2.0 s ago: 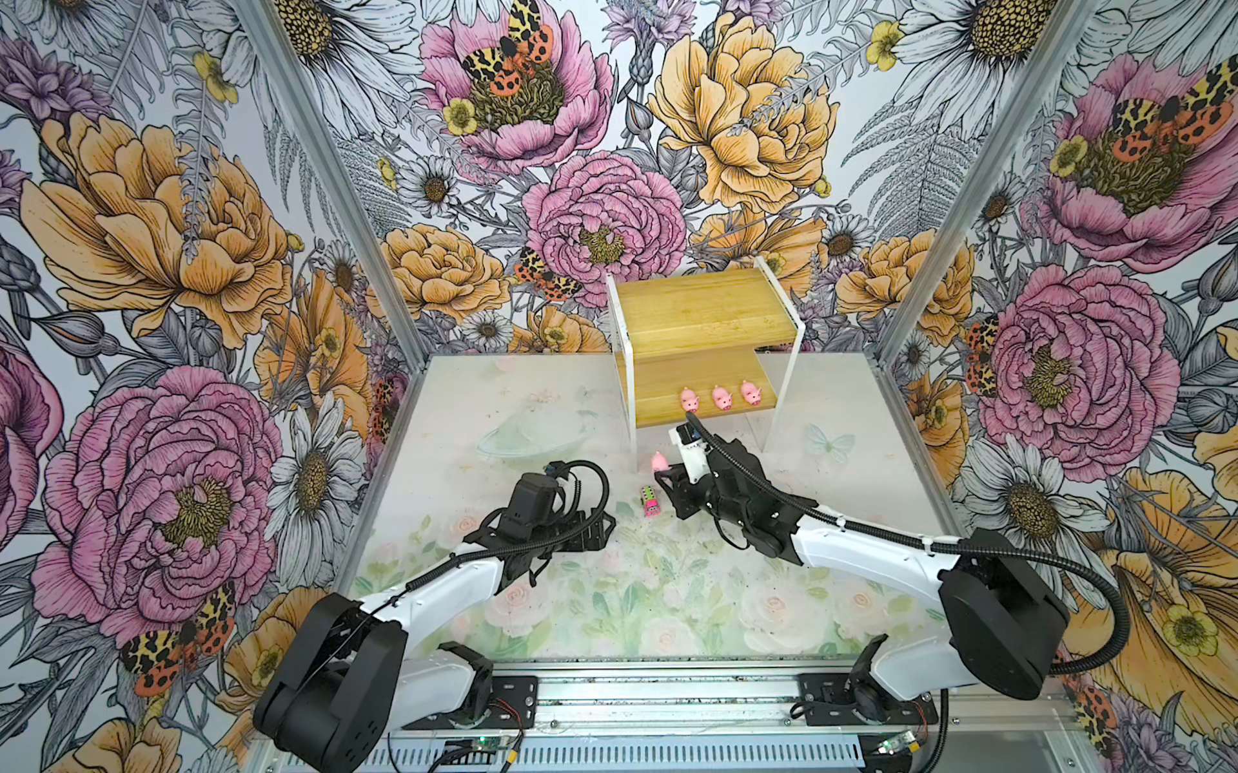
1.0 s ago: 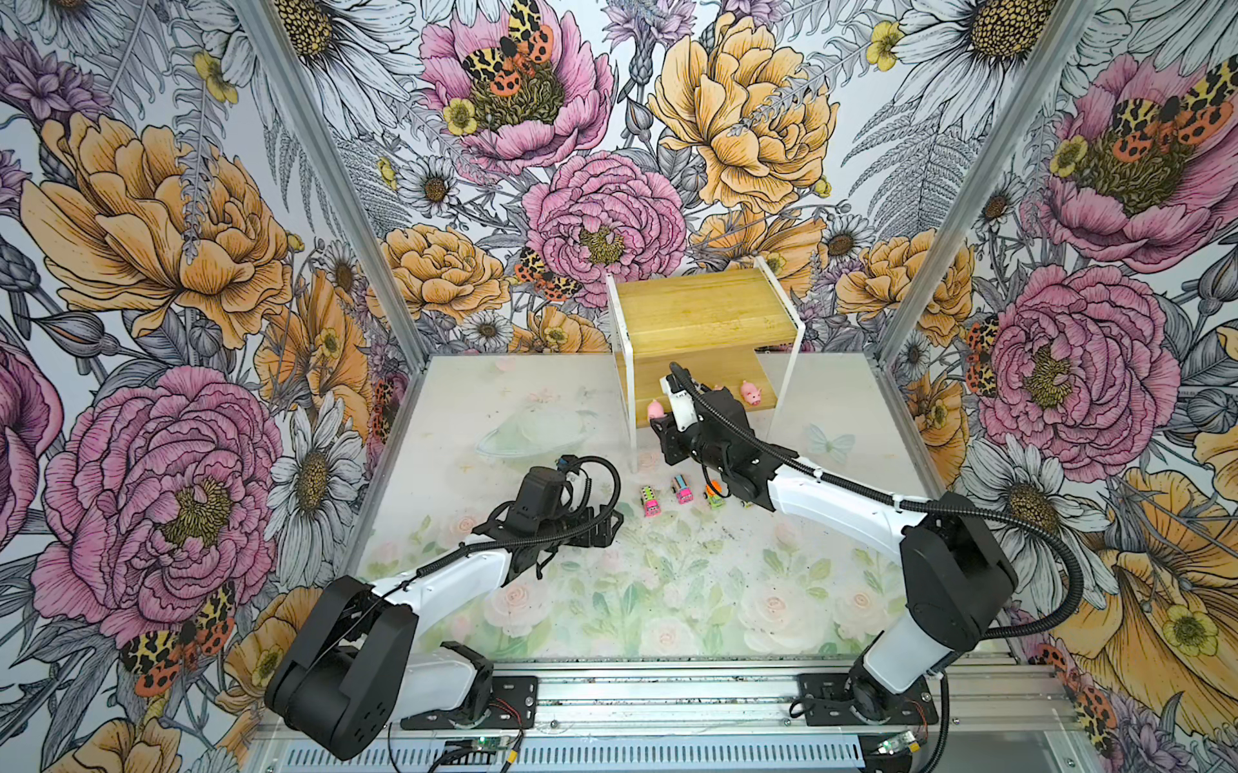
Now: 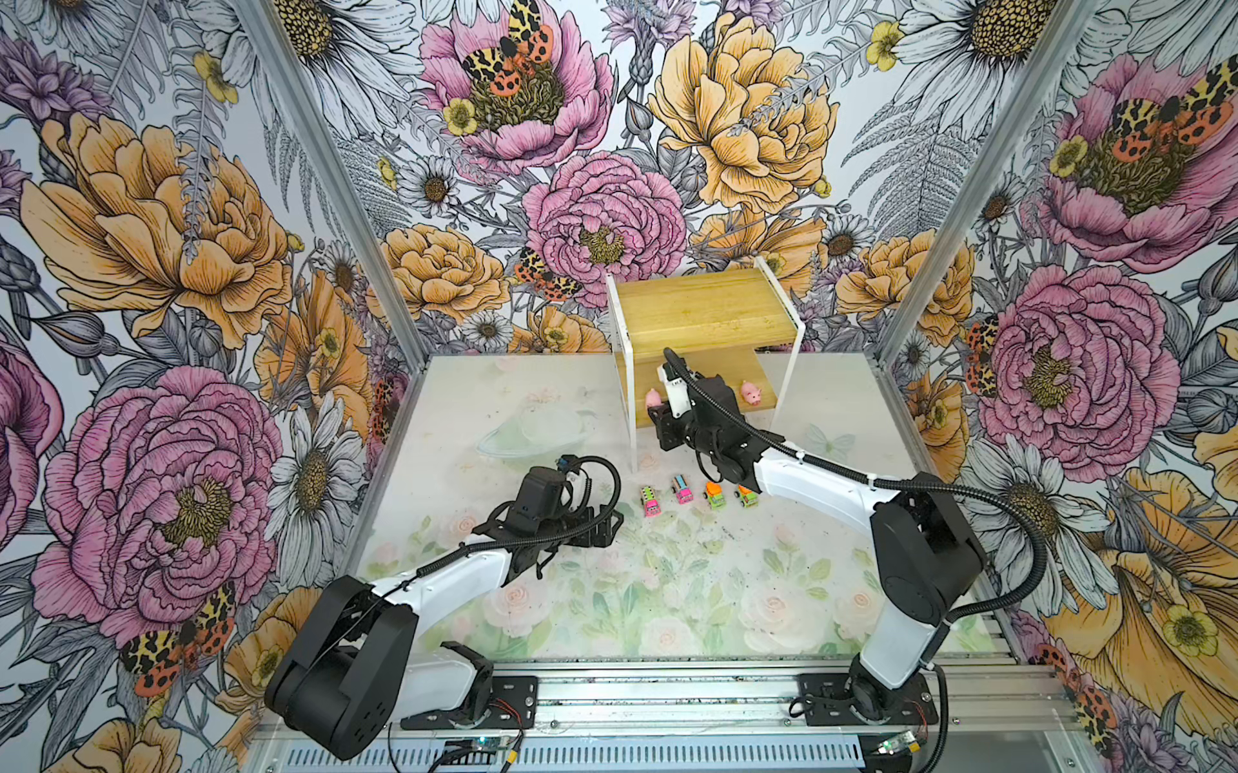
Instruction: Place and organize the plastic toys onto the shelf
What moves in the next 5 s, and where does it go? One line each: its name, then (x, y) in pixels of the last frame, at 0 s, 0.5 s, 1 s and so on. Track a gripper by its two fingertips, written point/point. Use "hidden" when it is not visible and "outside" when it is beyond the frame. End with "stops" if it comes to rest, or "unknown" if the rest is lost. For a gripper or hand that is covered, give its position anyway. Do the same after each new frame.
robot's right gripper: (649, 410)/(660, 406) (645, 410)/(657, 406) (641, 412)/(659, 405) (643, 431)/(667, 419) (719, 492)/(741, 488) (742, 501)/(762, 502) (742, 493)/(762, 493) (737, 490)/(757, 490) stops

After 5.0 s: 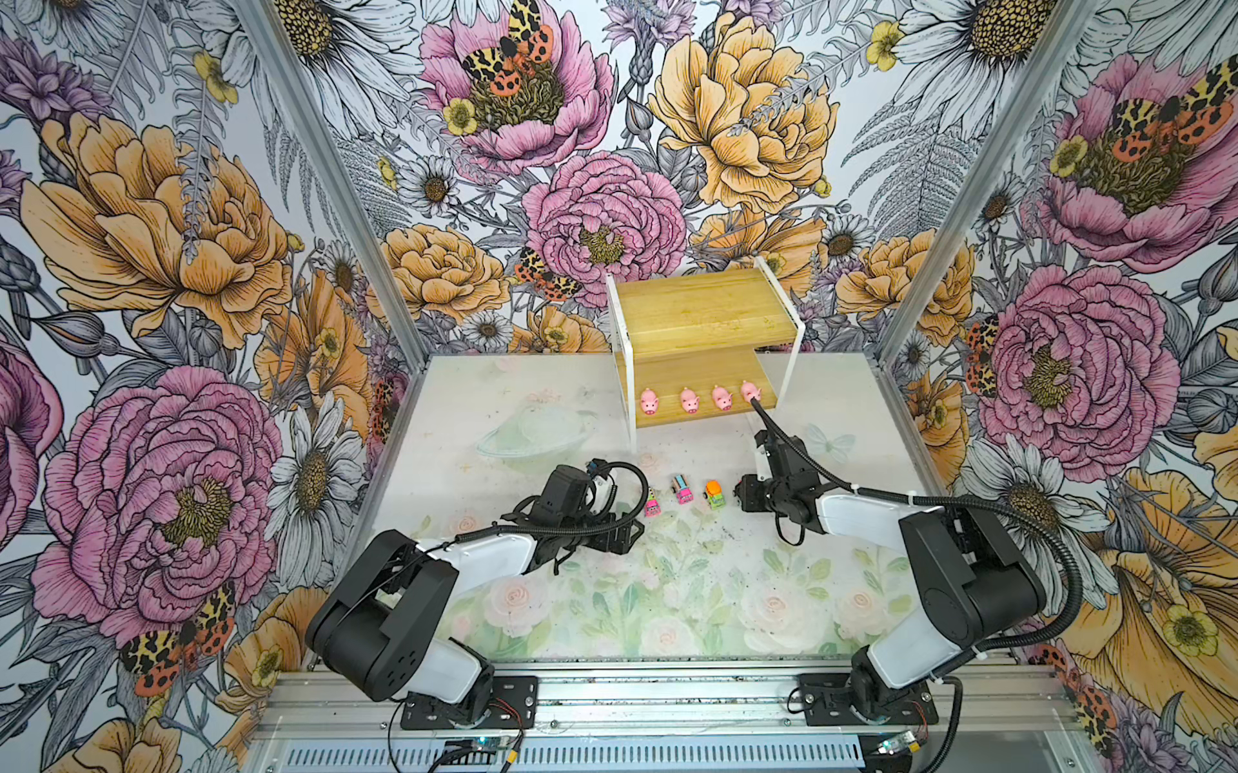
green and orange toy mixer truck: hidden (747, 479) (758, 385) (766, 321) hidden hidden hidden hidden hidden (762, 309) (762, 309)
robot's right gripper: (737, 490)/(748, 490) (739, 476)/(751, 476) (752, 384)/(766, 382) (760, 313)/(775, 310) (770, 293)/(785, 291) (761, 303)/(774, 301) (756, 304)/(769, 303) (750, 306)/(769, 305) (748, 302)/(780, 299) (771, 371)/(806, 365) (717, 497)/(742, 493)

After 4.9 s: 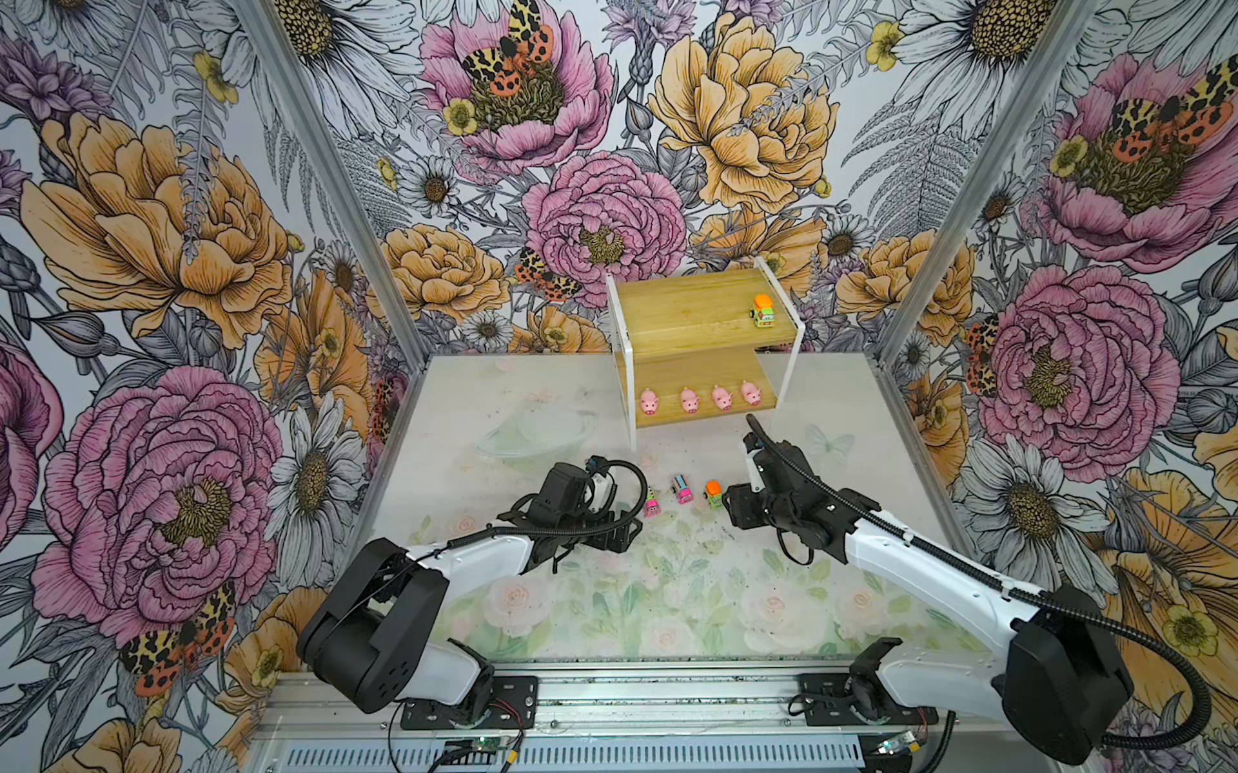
green and orange toy dump truck: (714, 493) (714, 493) (714, 493) (714, 493) (714, 489) (715, 470) (726, 406) (739, 320) (737, 307) hidden hidden
robot's right gripper: (724, 498)/(750, 494) (705, 495)/(729, 492) (705, 496)/(728, 494) (707, 498)/(728, 496) (708, 496)/(722, 495) (706, 492)/(718, 490) (715, 414)/(729, 411) (734, 307)/(750, 306) (720, 312)/(735, 311) stops

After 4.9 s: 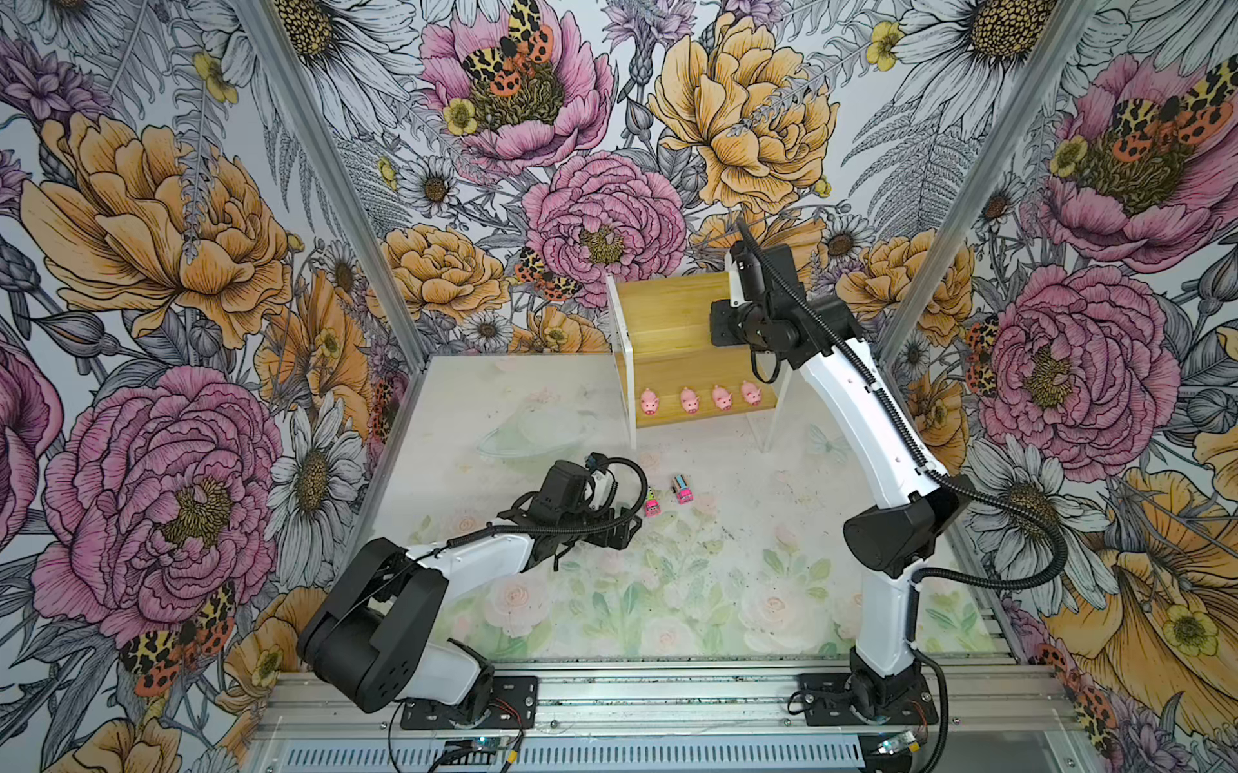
pink and blue toy truck: (681, 489) (681, 489) (681, 489) (681, 489) (681, 489) (681, 489) (681, 489) (681, 489) (682, 487) (686, 479) (701, 412)
robot's right gripper: (718, 318)/(733, 317) (718, 317)/(739, 315) (713, 316)/(742, 315) (724, 363)/(758, 354) (704, 496)/(728, 489) (679, 491)/(701, 485) (674, 499)/(695, 494) (669, 496)/(688, 491) (674, 491)/(687, 488) (679, 488)/(690, 486) (695, 414)/(708, 412)

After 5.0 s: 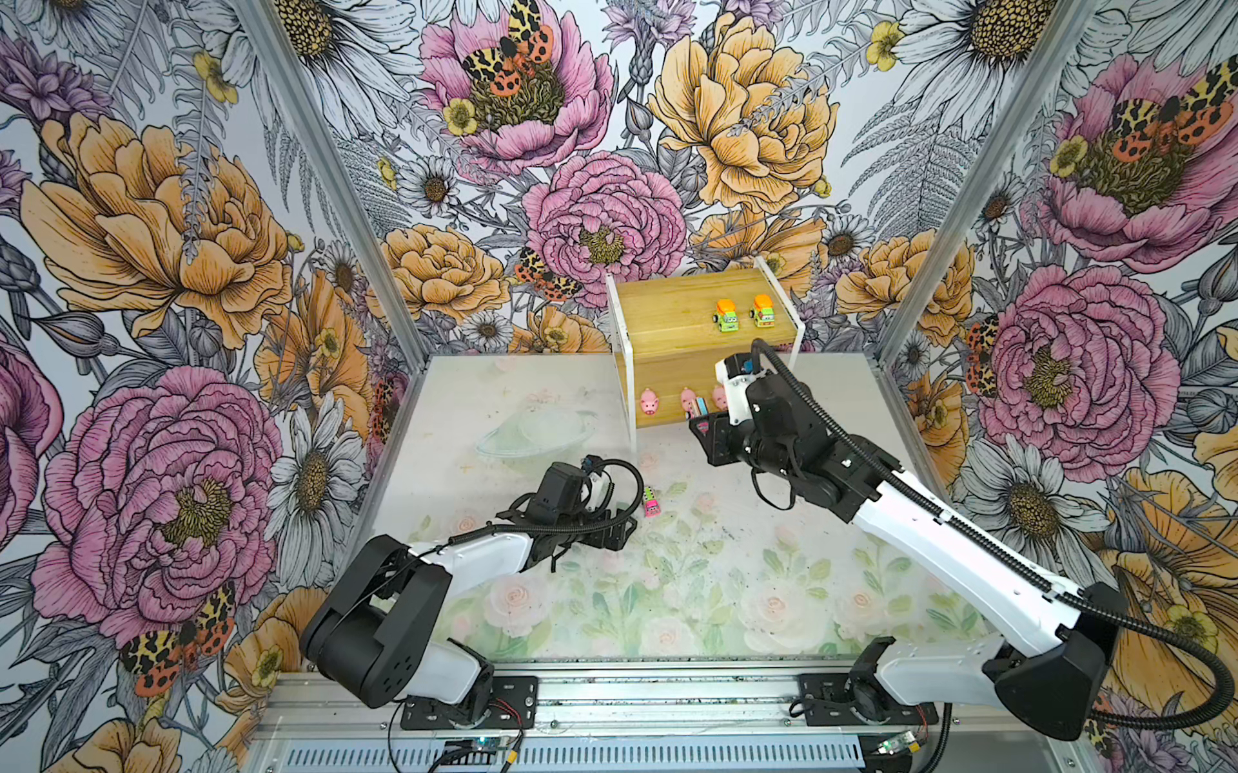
pink and blue toy truck: (700, 417) (705, 330) (696, 312) (687, 317) stops
robot's right gripper: (694, 423)/(706, 421) (705, 316)/(719, 316) (684, 319)/(697, 319) (681, 323)/(695, 323) (678, 326)/(695, 325) (672, 328)/(701, 324) (694, 367)/(729, 356) (658, 499)/(685, 488) (644, 510)/(666, 502) (640, 504)/(660, 497) (643, 504)/(654, 500)

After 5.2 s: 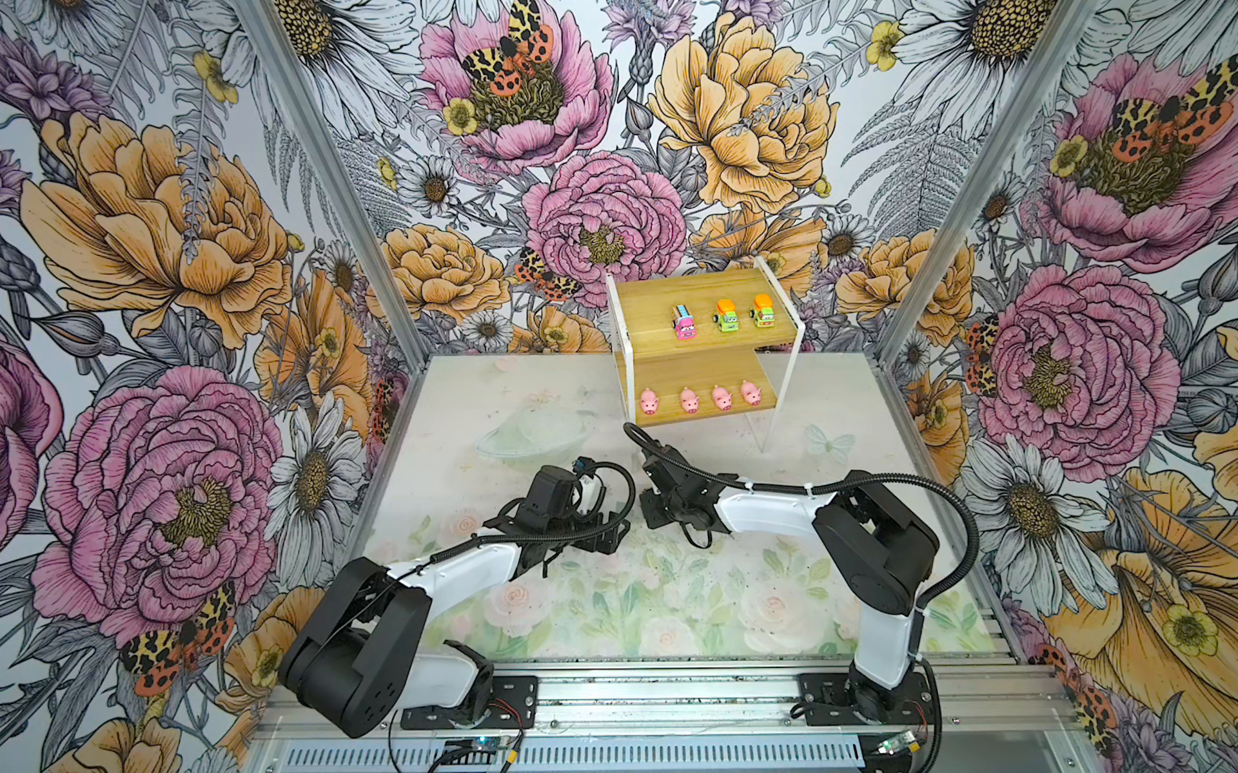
pink and green toy truck: (650, 501) (648, 468) (677, 337) (664, 317) hidden hidden hidden hidden (648, 323) stops
robot's left gripper: (587, 515)/(628, 527) (587, 515)/(628, 527) (587, 515)/(628, 527) (588, 514)/(628, 526) (588, 514)/(628, 526) (588, 514)/(628, 525) (587, 513)/(627, 524) (587, 513)/(627, 524) (587, 513)/(627, 524) (583, 497)/(625, 509) (518, 444)/(568, 447)
robot's right gripper: (644, 505)/(656, 501) (642, 469)/(655, 464) (676, 330)/(692, 327) (654, 317)/(670, 316) (654, 313)/(669, 312) (643, 321)/(658, 320) (641, 321)/(656, 321) (636, 323)/(658, 321) (644, 337)/(676, 333) (793, 365)/(838, 362) (811, 462)/(850, 462)

